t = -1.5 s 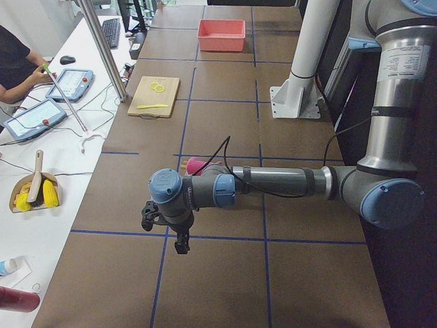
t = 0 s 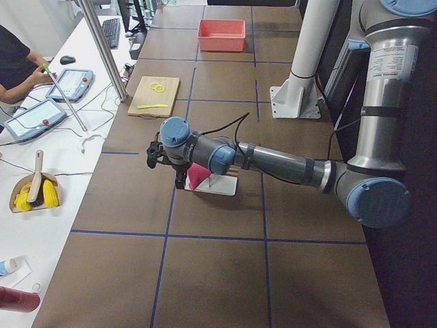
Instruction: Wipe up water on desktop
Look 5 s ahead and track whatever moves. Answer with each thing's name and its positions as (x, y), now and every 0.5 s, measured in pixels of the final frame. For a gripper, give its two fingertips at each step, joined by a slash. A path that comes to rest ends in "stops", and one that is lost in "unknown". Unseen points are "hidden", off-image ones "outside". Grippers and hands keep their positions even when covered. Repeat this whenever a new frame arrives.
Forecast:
pink cloth: (198, 173) (198, 173) (198, 173) (198, 173) (198, 174) (197, 175) (192, 161) (185, 139) (183, 119) (186, 102) (188, 95)
robot's left gripper: (182, 186)/(186, 164) (194, 178)/(195, 157) (198, 178)/(199, 159) (199, 176)/(201, 161) (200, 171)/(200, 167) (201, 170)/(201, 169) (195, 163)/(195, 162) (184, 129)/(184, 129) (178, 109)/(178, 108) (182, 92)/(182, 92) (183, 87)/(183, 86)
robot's right gripper: (213, 1)/outside (213, 2)/outside (214, 2)/outside (213, 2)/outside (213, 2)/outside (213, 2)/outside (211, 2)/outside (208, 6)/(207, 2) (199, 18)/(197, 14) (199, 38)/(194, 34) (211, 62)/(204, 57)

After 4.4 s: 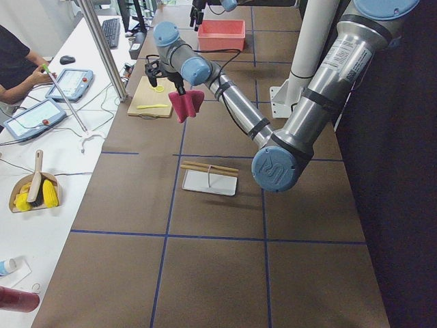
pink cloth: (186, 105) (187, 97) (192, 90) (200, 82) (204, 79) (205, 77) (205, 77) (206, 78) (209, 78) (215, 80) (219, 77)
robot's left gripper: (182, 95)/(182, 94) (182, 89)/(181, 89) (189, 79)/(189, 78) (199, 71)/(199, 71) (203, 67)/(203, 67) (204, 66)/(203, 66) (203, 67)/(203, 67) (203, 67)/(203, 67) (203, 67)/(203, 67) (205, 68)/(203, 64) (207, 73)/(200, 58)
robot's right gripper: (197, 29)/(193, 25) (206, 56)/(200, 52) (216, 67)/(208, 62) (219, 70)/(210, 64) (221, 71)/(212, 65) (221, 71)/(212, 66) (221, 72)/(213, 67) (217, 71)/(216, 70) stops

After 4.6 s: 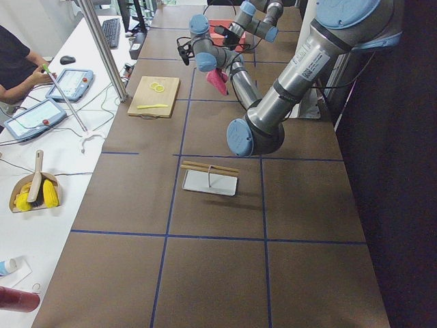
pink cloth: (217, 80) (220, 75) (222, 71) (223, 73) (224, 77) (225, 81) hidden hidden hidden hidden hidden
robot's left gripper: (206, 71)/(201, 61) (207, 73)/(200, 58) (203, 77)/(196, 62) (201, 88)/(198, 73) (199, 102)/(199, 87) (197, 110)/(199, 96) (198, 115)/(199, 100) (199, 113)/(200, 99) (199, 116)/(200, 102) (196, 118)/(197, 103) (195, 118)/(196, 103)
robot's right gripper: (217, 69)/(217, 69) (218, 67)/(217, 67) (223, 57)/(223, 57) (228, 50)/(228, 50) (233, 58)/(233, 58) (229, 68)/(229, 67) (216, 65)/(216, 65) (208, 58)/(208, 58) (210, 61)/(210, 61) (226, 72)/(226, 72) (246, 77)/(246, 77)

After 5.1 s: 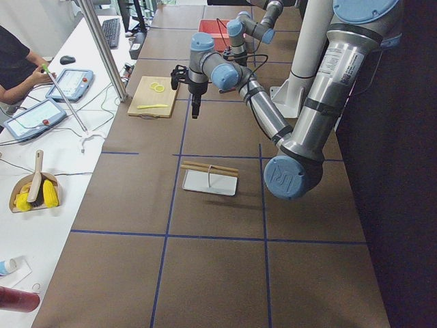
pink cloth: hidden hidden hidden hidden hidden hidden (209, 16) (211, 23) (213, 30) stops
robot's left gripper: (195, 118)/(196, 103) (196, 118)/(197, 103) (196, 117)/(197, 102) (195, 118)/(197, 103) (195, 120)/(196, 105) (192, 123)/(194, 108) (182, 149)/(188, 132) (180, 186)/(188, 166) (182, 216)/(190, 193) (196, 239)/(202, 214) (204, 248)/(207, 222)
robot's right gripper: (247, 78)/(247, 77) (239, 74)/(239, 74) (223, 66)/(223, 66) (211, 54)/(211, 54) (209, 35)/(209, 35) (212, 2)/(212, 1) outside outside outside outside outside

